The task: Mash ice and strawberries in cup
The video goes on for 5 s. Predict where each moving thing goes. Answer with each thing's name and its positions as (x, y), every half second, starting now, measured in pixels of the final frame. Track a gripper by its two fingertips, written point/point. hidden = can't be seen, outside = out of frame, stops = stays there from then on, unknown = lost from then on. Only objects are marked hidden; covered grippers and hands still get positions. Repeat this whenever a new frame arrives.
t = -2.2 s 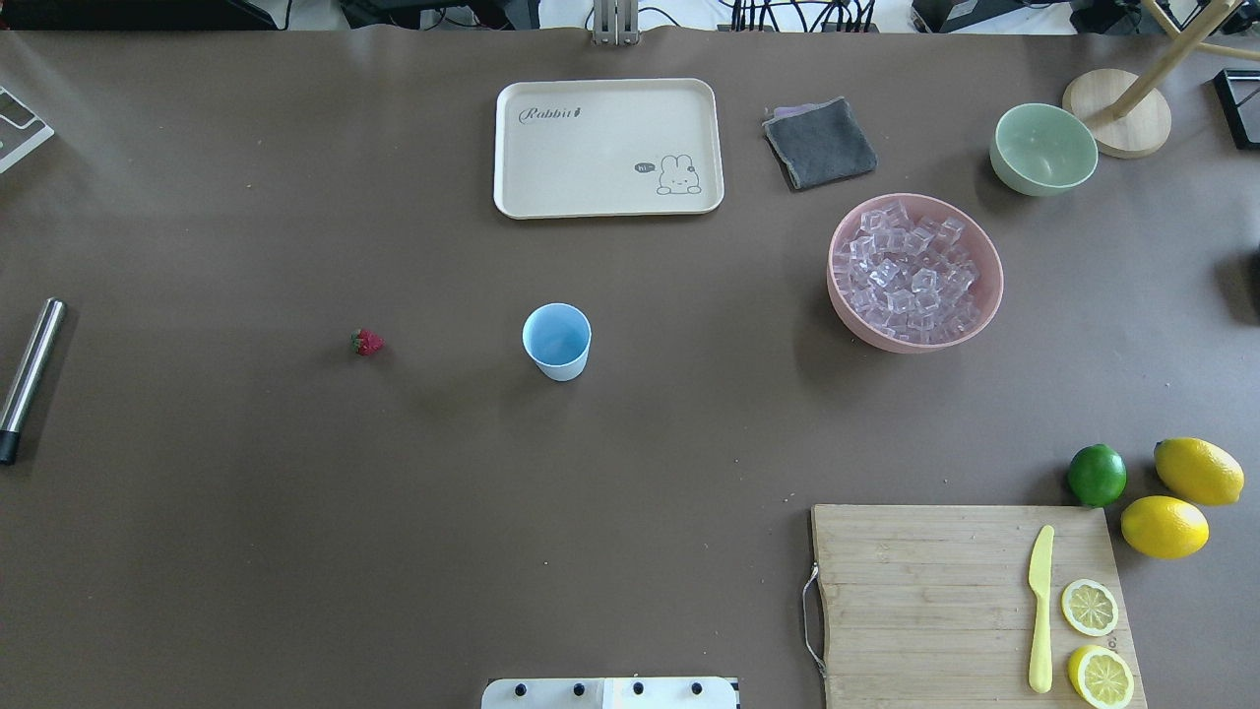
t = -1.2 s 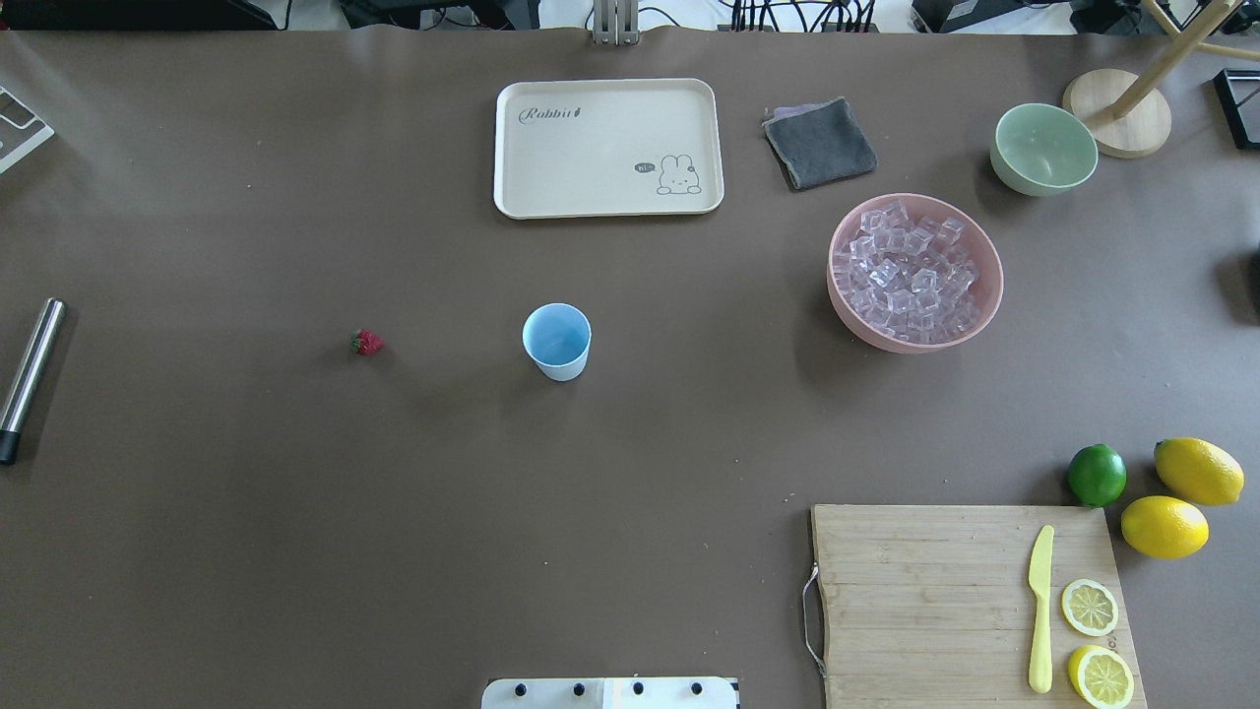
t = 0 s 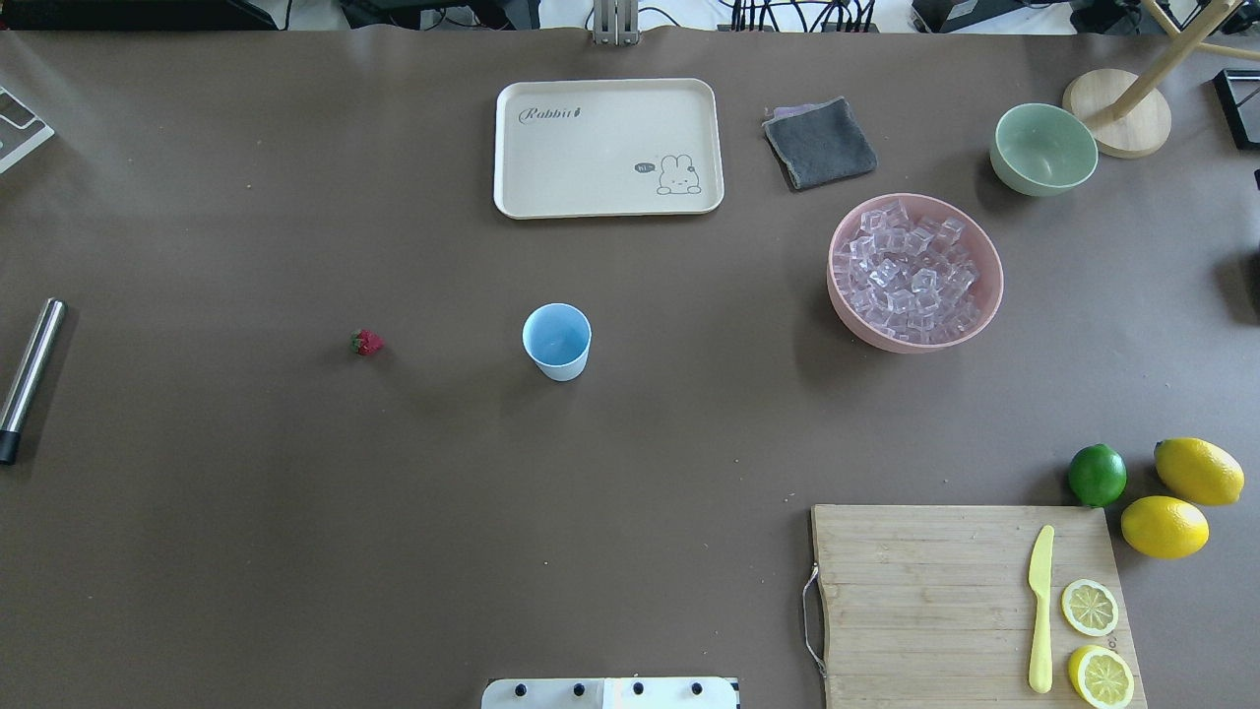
robot's left gripper: outside outside/(2, 104) outside/(19, 86) outside/(25, 87) outside/(30, 91) outside/(40, 92) stops
robot's right gripper: (1258, 182)/outside (1048, 180)/(1127, 193) (929, 240)/(1006, 251) (902, 269)/(975, 277) (890, 278)/(960, 285) (889, 284)/(954, 290) (889, 289)/(954, 294) stops

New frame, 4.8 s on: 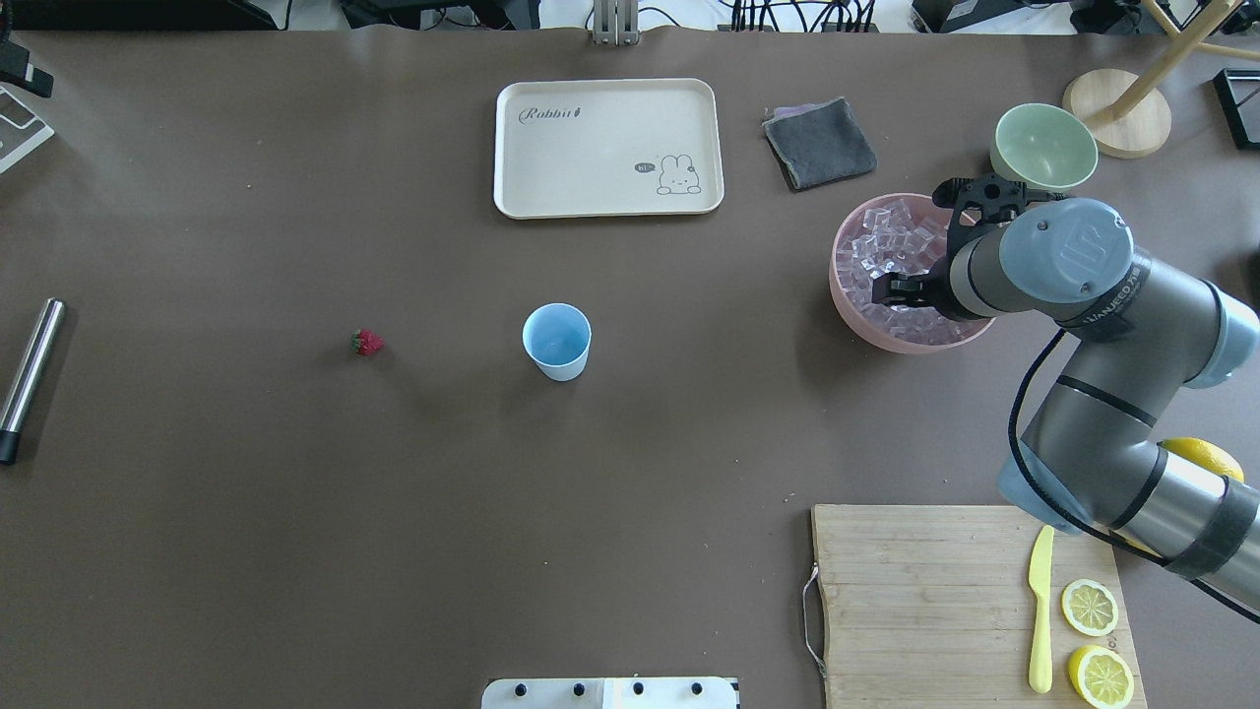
clear ice cube: (894, 297) (896, 296) (898, 290) (901, 276) (843, 241) hidden hidden hidden hidden hidden hidden
robot's left gripper: outside/(44, 86) outside/(44, 87) outside/(44, 87) outside/(44, 88) outside/(44, 87) outside/(49, 84) outside/(64, 87) stops
robot's right gripper: (887, 297)/(950, 302) (888, 298)/(945, 302) (894, 294)/(933, 297) (895, 283)/(934, 285) (841, 244)/(882, 251) (688, 274)/(732, 285) (583, 330)/(626, 341) (565, 322)/(607, 333) (548, 317)/(588, 327) stops

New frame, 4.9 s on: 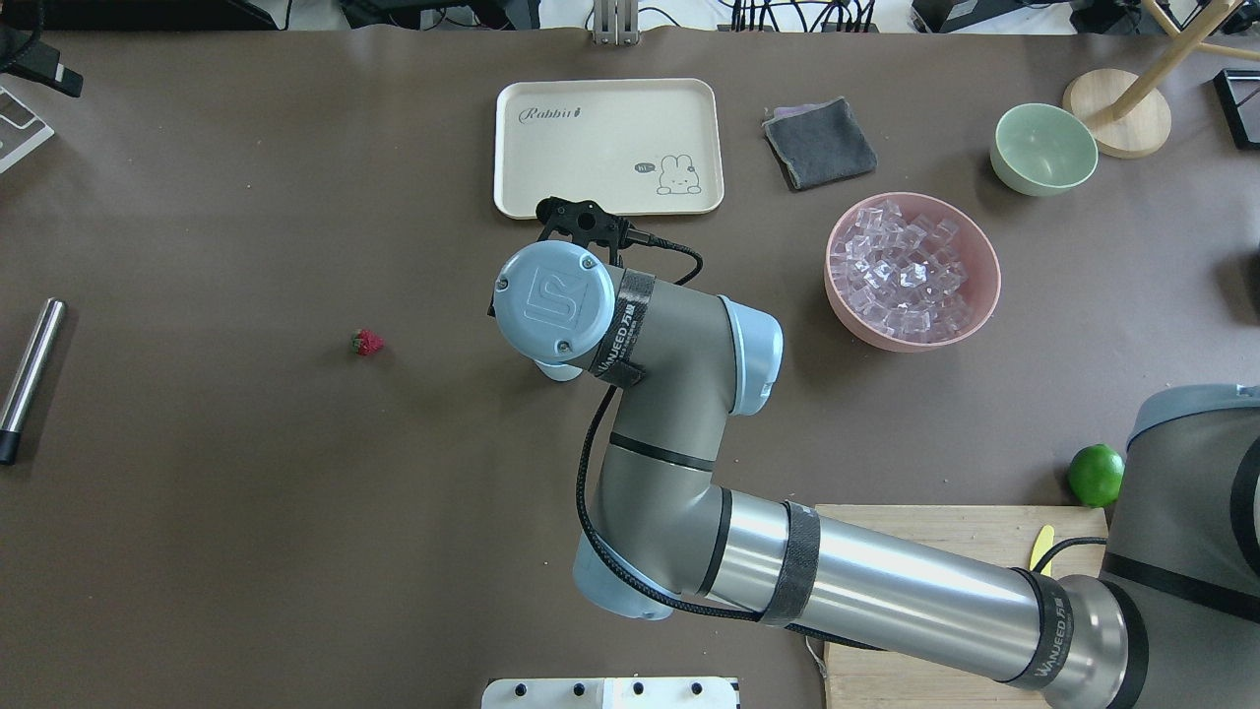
robot's left gripper: outside/(74, 86) outside/(74, 86) outside/(75, 84) outside/(75, 83) (9, 75)/(87, 83) (20, 82)/(97, 90) stops
robot's right gripper: (542, 318)/(582, 330) (526, 309)/(599, 333) (595, 277)/(672, 300) (799, 274)/(876, 281) (891, 309)/(959, 313) (891, 280)/(964, 288) (889, 265)/(965, 274) (882, 260)/(956, 263) (871, 253)/(942, 255) (860, 260)/(930, 262) (860, 264)/(924, 266)

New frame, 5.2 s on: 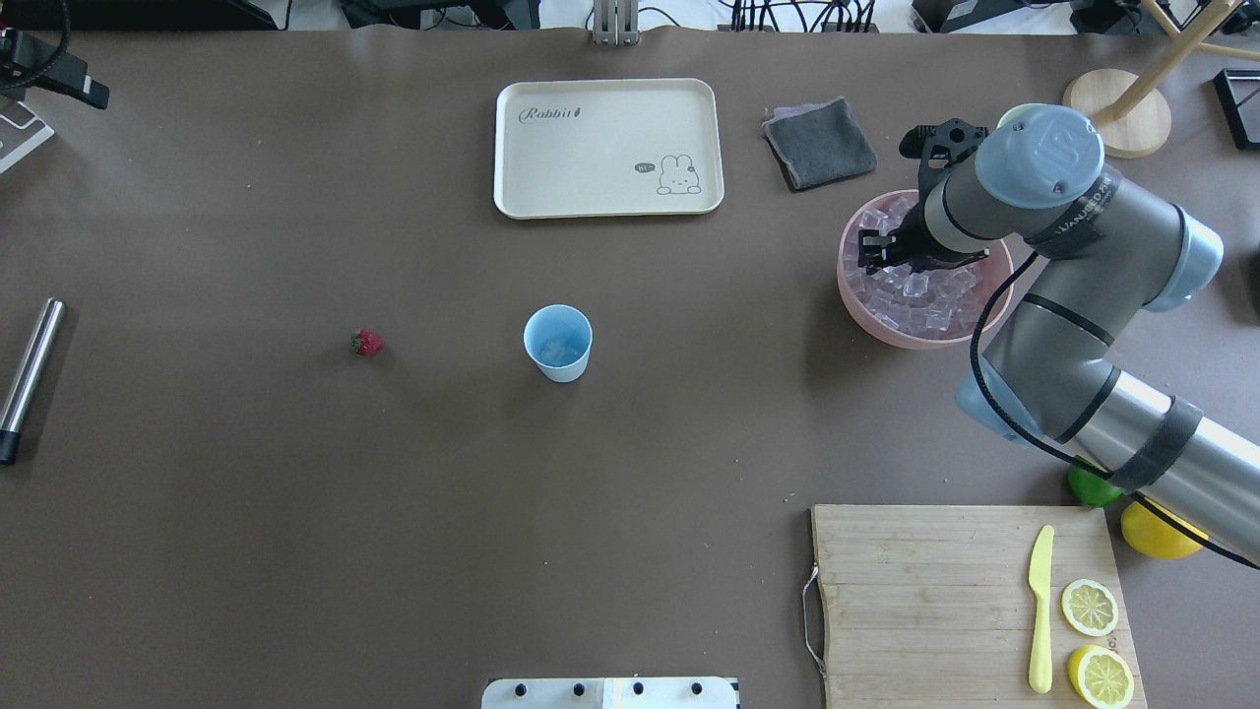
clear ice cube: (884, 276) (884, 276) (881, 276) (880, 276) (880, 276) (880, 276) (880, 276) (879, 278) (878, 278) (873, 256) (797, 230)
robot's right gripper: (868, 266)/(911, 267) (871, 265)/(905, 266) (877, 257)/(890, 258) (890, 251)/(890, 251) (877, 263)/(902, 264) (868, 266)/(915, 268) (865, 269)/(911, 271) (858, 276)/(904, 278) (872, 279)/(890, 280) (869, 258)/(886, 259) (748, 232)/(768, 237)

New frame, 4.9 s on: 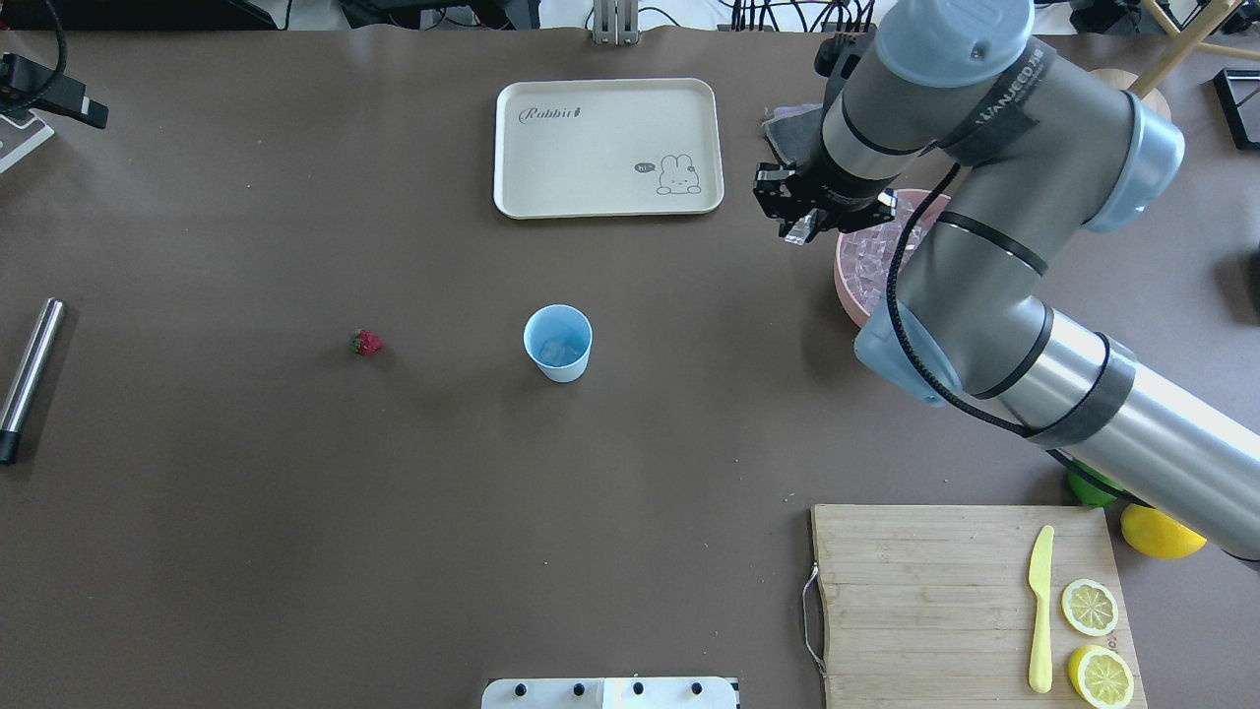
clear ice cube: (797, 230) hidden hidden hidden hidden hidden (571, 349) stops
robot's left gripper: (26, 108)/(100, 118) (74, 133)/(145, 143) (96, 148)/(165, 159) (99, 150)/(168, 162) (109, 153)/(177, 166) (125, 159)/(193, 171) (287, 231)/(356, 241) (326, 311)/(393, 322) stops
robot's right gripper: (778, 230)/(797, 234) (598, 262)/(618, 269) (528, 271)/(547, 277) (536, 302)/(554, 308) (556, 328)/(574, 334) (530, 321)/(599, 343) (697, 261)/(782, 280) (957, 239)/(1039, 240) (1185, 285)/(1254, 274) outside outside

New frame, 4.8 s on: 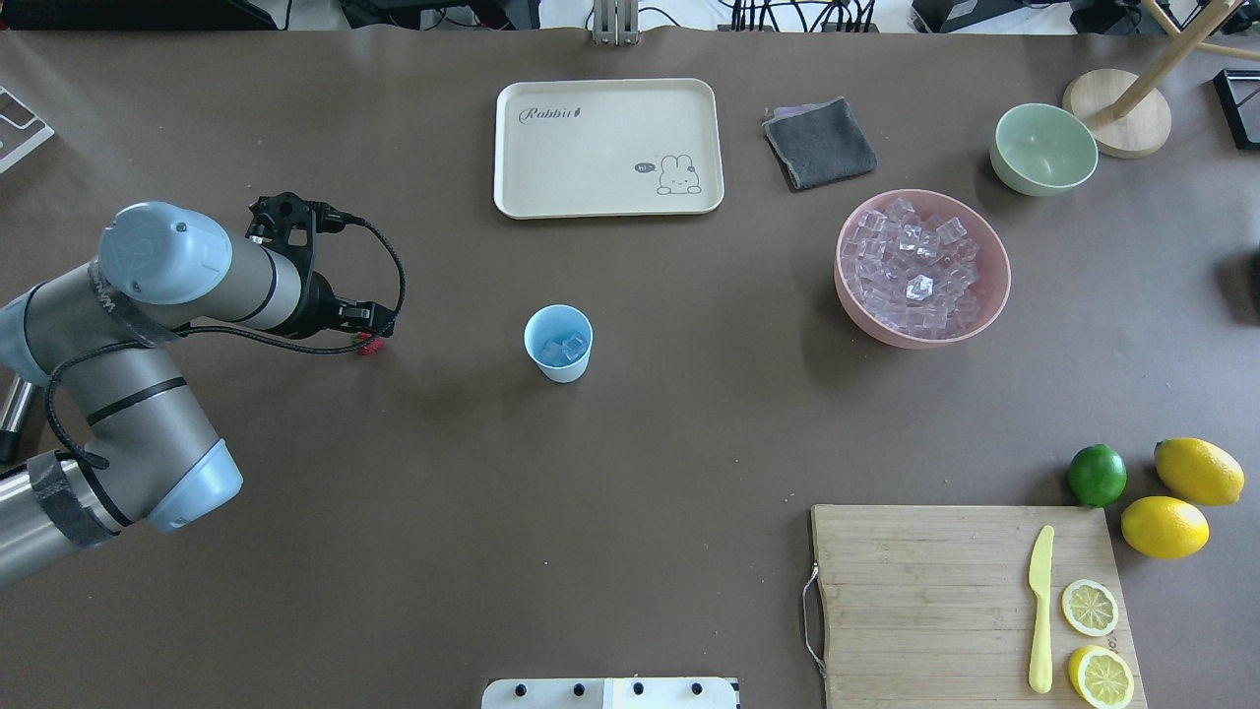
red strawberry: (366, 343) (368, 343) (370, 344) (372, 345) (390, 330) (413, 317) (484, 313) (554, 310) (562, 329) stops
robot's left gripper: (327, 321)/(385, 329) (339, 320)/(395, 328) (342, 323)/(392, 330) (359, 333)/(388, 337) (365, 331)/(386, 334) (409, 299)/(431, 302) (503, 269)/(527, 272) (549, 293)/(573, 296) (545, 298)/(581, 302) (432, 262)/(504, 267) (222, 245)/(294, 247)

